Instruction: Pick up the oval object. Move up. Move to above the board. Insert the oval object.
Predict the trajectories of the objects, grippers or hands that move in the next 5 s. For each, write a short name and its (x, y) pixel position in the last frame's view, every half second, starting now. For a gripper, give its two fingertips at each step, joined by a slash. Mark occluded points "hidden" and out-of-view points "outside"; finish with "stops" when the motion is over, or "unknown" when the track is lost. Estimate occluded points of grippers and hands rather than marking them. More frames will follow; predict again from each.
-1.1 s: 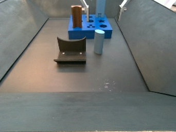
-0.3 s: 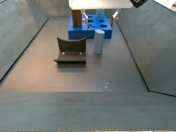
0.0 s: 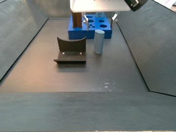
light blue oval peg: (99, 42) (99, 42) (99, 42) (100, 42) (101, 42) (101, 41) (100, 37) (95, 24) (84, 10) (79, 2) hidden
gripper: (89, 30)/(110, 29) (90, 36)/(109, 35) (92, 38)/(111, 36) (92, 38)/(111, 36) (97, 38)/(105, 37) (96, 38)/(105, 37) (96, 32)/(105, 32) (89, 17)/(99, 17) outside outside outside

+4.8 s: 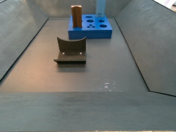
light blue oval peg: hidden hidden hidden hidden hidden (87, 1) (85, 1) (87, 2) (88, 4) (88, 6) (89, 7)
gripper: outside outside outside outside outside outside outside outside outside/(90, 1) (88, 1)/(88, 3) (90, 3)/(89, 4)

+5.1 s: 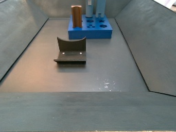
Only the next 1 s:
light blue oval peg: (89, 7) (89, 8) (87, 13)
gripper: (90, 3)/(90, 4) (90, 3)/(90, 5) (88, 9)/(87, 11)

